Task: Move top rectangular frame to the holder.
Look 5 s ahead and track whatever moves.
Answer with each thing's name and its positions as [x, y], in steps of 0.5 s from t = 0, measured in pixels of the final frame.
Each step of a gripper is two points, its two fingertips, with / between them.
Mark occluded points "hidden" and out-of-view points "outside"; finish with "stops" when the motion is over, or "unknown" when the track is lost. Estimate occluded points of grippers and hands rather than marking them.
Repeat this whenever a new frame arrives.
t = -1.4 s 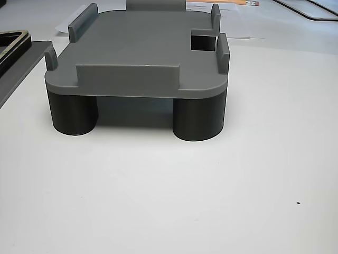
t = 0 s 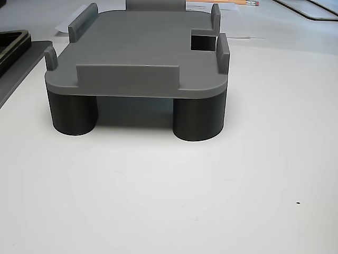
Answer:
black robot gripper: outside outside [6, 31]/[32, 22] [1, 44]/[25, 37] [1, 47]/[22, 42] [3, 48]/[19, 44] [6, 47]/[17, 44] outside outside outside outside

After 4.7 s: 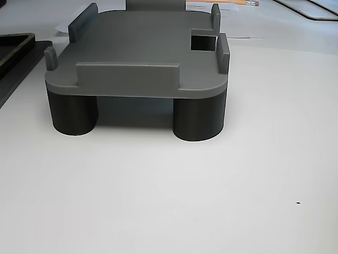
black rectangular frame with tan tape: hidden hidden [143, 0] [146, 7] [150, 13] [145, 23] [142, 30] [142, 35] [141, 39] stops
black robot gripper: outside outside [88, 8]/[97, 5] [81, 21]/[91, 18] [74, 34]/[84, 31] [67, 42]/[78, 38] [59, 44]/[78, 41] [50, 43]/[80, 41] outside outside outside

